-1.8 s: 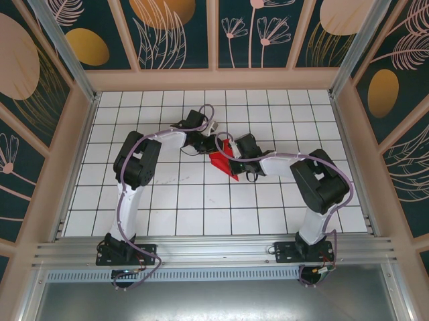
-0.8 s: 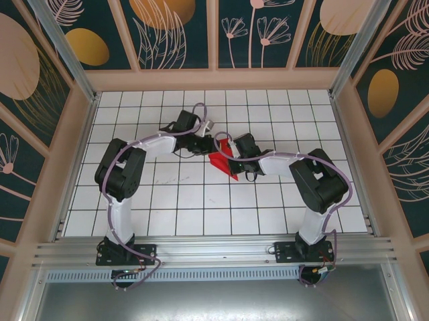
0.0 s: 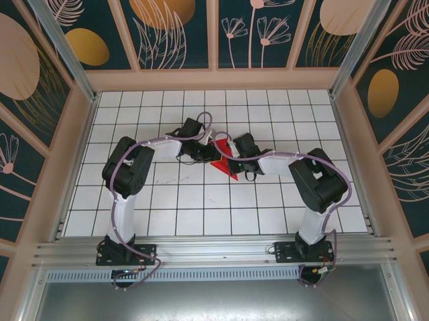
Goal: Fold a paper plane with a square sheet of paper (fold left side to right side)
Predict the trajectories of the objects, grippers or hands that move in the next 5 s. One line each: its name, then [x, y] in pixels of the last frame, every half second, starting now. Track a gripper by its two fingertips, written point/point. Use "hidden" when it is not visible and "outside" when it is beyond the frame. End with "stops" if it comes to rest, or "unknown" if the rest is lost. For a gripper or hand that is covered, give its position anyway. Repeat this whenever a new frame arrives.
robot's left gripper: [219, 159]/[221, 159] [217, 163]/[220, 163] [217, 163]/[219, 163] [217, 163]/[219, 163] [217, 163]/[219, 163] [217, 163]/[219, 163] [217, 163]/[219, 163] [217, 163]/[219, 163] [217, 163]/[219, 162] [218, 158]/[221, 158] [226, 171]/[227, 171]
robot's right gripper: [231, 165]/[231, 165] [230, 165]/[231, 165] [229, 159]/[237, 158] [222, 169]/[224, 169] [224, 173]/[226, 173] [227, 174]/[228, 174] [234, 178]/[235, 178] [238, 172]/[238, 172] [232, 174]/[232, 174] stops

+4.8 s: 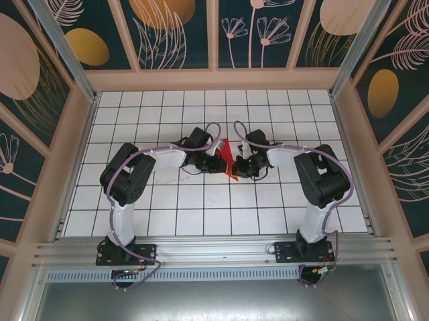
robot's left gripper: [225, 170]/[227, 170] [225, 172]/[227, 171] [223, 170]/[225, 170] [209, 158]/[210, 158] [197, 153]/[205, 151] [204, 166]/[212, 162] [213, 162]/[220, 158] [217, 157]/[221, 155] [218, 155]/[222, 152] [218, 154]/[223, 151] [210, 148]/[218, 143]
robot's right gripper: [233, 175]/[233, 175] [233, 175]/[233, 175] [233, 175]/[233, 175] [233, 175]/[233, 175] [231, 159]/[241, 160] [230, 163]/[239, 162] [234, 160]/[238, 159] [234, 155]/[247, 152] [226, 172]/[239, 167] [228, 170]/[237, 167] [230, 169]/[232, 168]

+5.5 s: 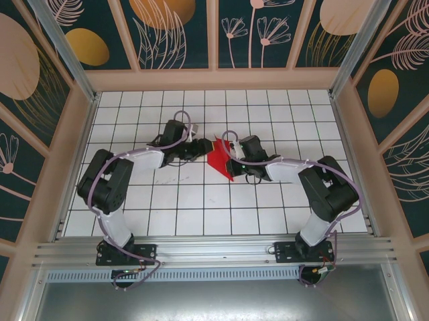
robot's left gripper: [206, 152]/[213, 148] [216, 156]/[223, 152] [214, 152]/[222, 148] [212, 155]/[218, 152] [214, 159]/[221, 155] stops

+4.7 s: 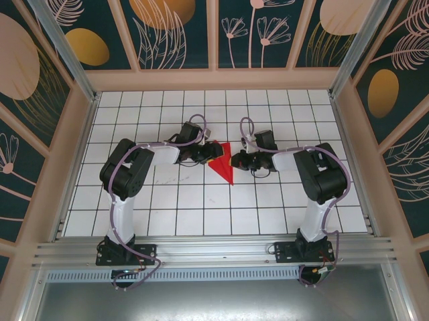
robot's left gripper: [215, 157]/[222, 154] [215, 157]/[222, 154] [215, 157]/[223, 154] [216, 146]/[221, 143] [225, 150]/[230, 148] [224, 153]/[229, 151] stops
robot's right gripper: [230, 163]/[230, 163] [231, 163]/[231, 163] [231, 164]/[231, 164] [231, 164]/[231, 164] [231, 164]/[231, 164] [231, 164]/[231, 165] [231, 156]/[236, 157] [220, 171]/[222, 171] [222, 173]/[224, 173] [225, 176]/[226, 176] [226, 177]/[226, 177]

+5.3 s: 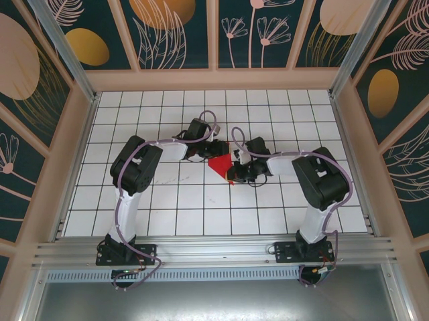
robot's left gripper: [223, 153]/[228, 151] [223, 153]/[228, 152] [223, 153]/[228, 151] [223, 153]/[228, 151] [220, 150]/[228, 148] [224, 161]/[228, 160] [223, 162]/[228, 160] [222, 158]/[227, 156] [215, 145]/[220, 143] [213, 139]/[217, 137] [210, 137]/[214, 135]
robot's right gripper: [227, 179]/[227, 179] [233, 184]/[233, 184] [227, 168]/[227, 168] [230, 172]/[230, 172] stops

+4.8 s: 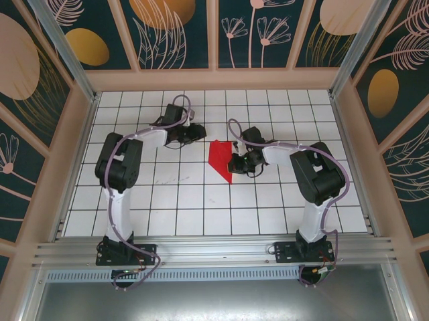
robot's left gripper: [201, 137]/[206, 134] [223, 151]/[227, 149] [222, 150]/[227, 149] [222, 150]/[226, 149] [222, 150]/[226, 149] [222, 150]/[226, 149] [222, 150]/[226, 149] [222, 148]/[228, 147] [209, 125]/[217, 123] [218, 152]/[225, 150] [226, 146]/[227, 146]
robot's right gripper: [230, 171]/[230, 171] [230, 171]/[230, 171] [232, 170]/[232, 170] [223, 163]/[223, 163] [222, 165]/[222, 165] [223, 167]/[223, 167] [226, 172]/[226, 172] [224, 169]/[225, 169] [237, 152]/[246, 153] [240, 151]/[251, 152] [246, 152]/[261, 155]

